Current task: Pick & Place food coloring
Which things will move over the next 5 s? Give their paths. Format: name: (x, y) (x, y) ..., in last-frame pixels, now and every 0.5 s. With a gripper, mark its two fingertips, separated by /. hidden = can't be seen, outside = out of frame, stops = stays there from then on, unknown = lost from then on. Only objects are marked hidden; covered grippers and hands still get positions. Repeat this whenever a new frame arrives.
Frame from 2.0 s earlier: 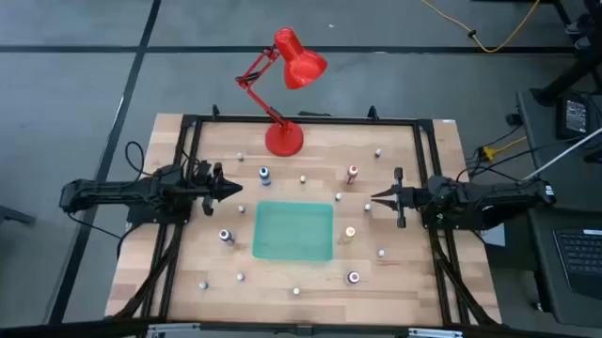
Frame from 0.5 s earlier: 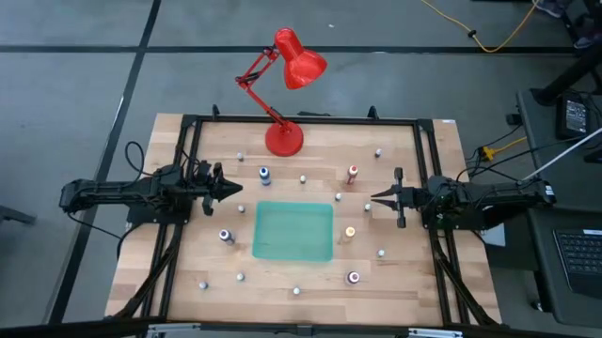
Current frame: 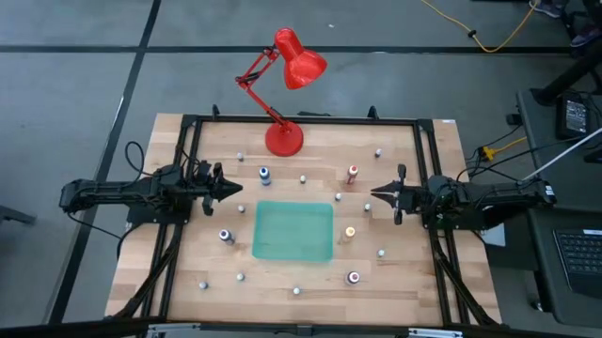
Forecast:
blue food coloring bottle: (265, 176) (265, 176) (265, 176) (265, 176) (265, 176) (265, 176) (265, 176) (265, 176) hidden (265, 179) (266, 193)
robot's left gripper: (243, 188)/(243, 188) (243, 188)/(243, 188) (243, 183)/(243, 184) (238, 165)/(238, 166) (238, 143)/(241, 147) (246, 147)/(251, 158) (257, 162)/(263, 177) (263, 170)/(268, 184) (266, 173)/(269, 181) (274, 166)/(277, 173) (265, 177)/(267, 185)
robot's right gripper: (371, 193)/(371, 190) (371, 196)/(371, 193) (378, 186)/(378, 183) (384, 179)/(383, 176) (391, 163)/(391, 160) (390, 163)/(390, 160) (389, 166)/(390, 163) stops

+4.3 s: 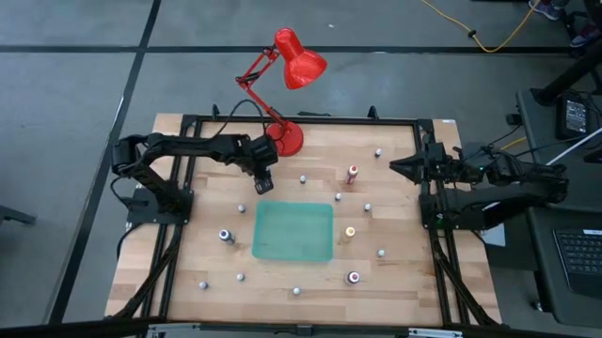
blue food coloring bottle: (265, 173) (266, 187) (266, 202) (267, 217) stops
robot's left gripper: (268, 171)/(270, 178) (267, 167)/(270, 174) (269, 202)/(269, 211) (269, 211)/(269, 220) (269, 213)/(269, 221) (273, 209)/(274, 220) (254, 201)/(255, 213) (214, 222)/(215, 234) (200, 224)/(202, 237) (212, 226)/(217, 240) (225, 228)/(230, 242)

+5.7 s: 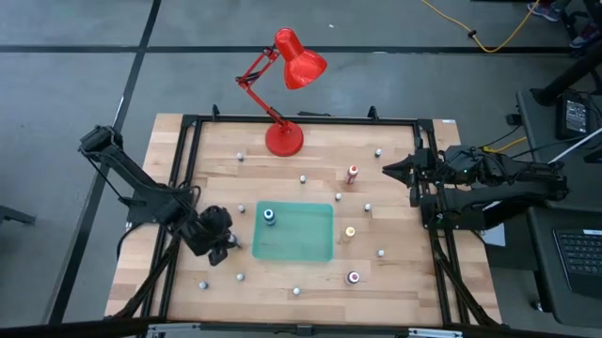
black food coloring bottle: (229, 238) (256, 211) (284, 212) (313, 213) (320, 215) stops
robot's left gripper: (233, 238)/(235, 246) (261, 210)/(262, 218) (310, 202)/(309, 210) (323, 209)/(320, 217) (323, 212)/(320, 220) (324, 209)/(320, 220) (306, 188)/(300, 201) (258, 185)/(258, 198) (234, 195)/(239, 206) (236, 198)/(241, 211) (240, 199)/(245, 211)

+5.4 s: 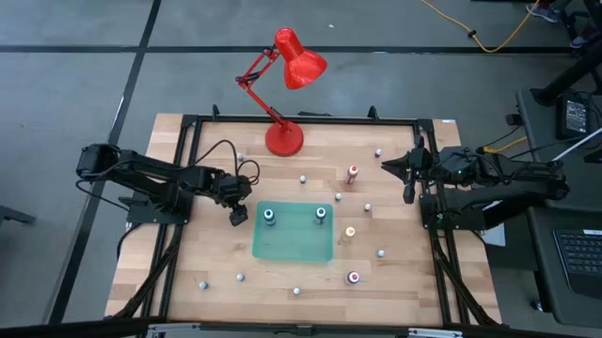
robot's left gripper: (242, 200)/(248, 212) (243, 205)/(246, 212) (246, 214)/(247, 217) (252, 217)/(253, 221) (265, 235)/(265, 239) (272, 243)/(272, 247) (270, 242)/(271, 248) (268, 243)/(269, 249) (267, 238)/(269, 250) (232, 243)/(234, 255) (211, 247)/(216, 258)

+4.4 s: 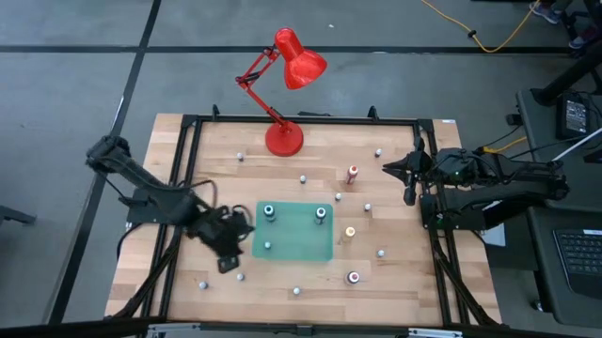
robot's left gripper: (240, 241)/(243, 252) (212, 247)/(217, 258) (212, 249)/(217, 259) (192, 273)/(199, 284) (195, 277)/(202, 287) (192, 276)/(198, 287) (191, 277)/(198, 288) (191, 286)/(196, 298) (193, 282)/(200, 295) (197, 279)/(206, 292) (200, 279)/(207, 290)

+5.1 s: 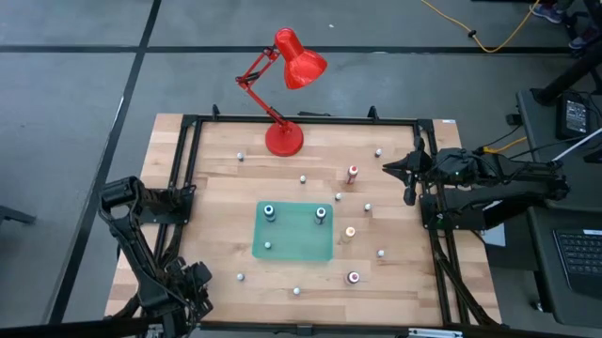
small white-capped bottle: (203, 285) (208, 284) (235, 250) hidden hidden hidden hidden hidden (277, 252) stops
robot's left gripper: (200, 280)/(207, 290) (207, 282)/(209, 285) (231, 255)/(233, 259) (277, 227)/(278, 231) (283, 251)/(283, 255) (281, 247)/(281, 251) (279, 247)/(279, 253) (280, 242)/(281, 252) (245, 260)/(249, 271) (234, 270)/(241, 282) (237, 267)/(244, 279)

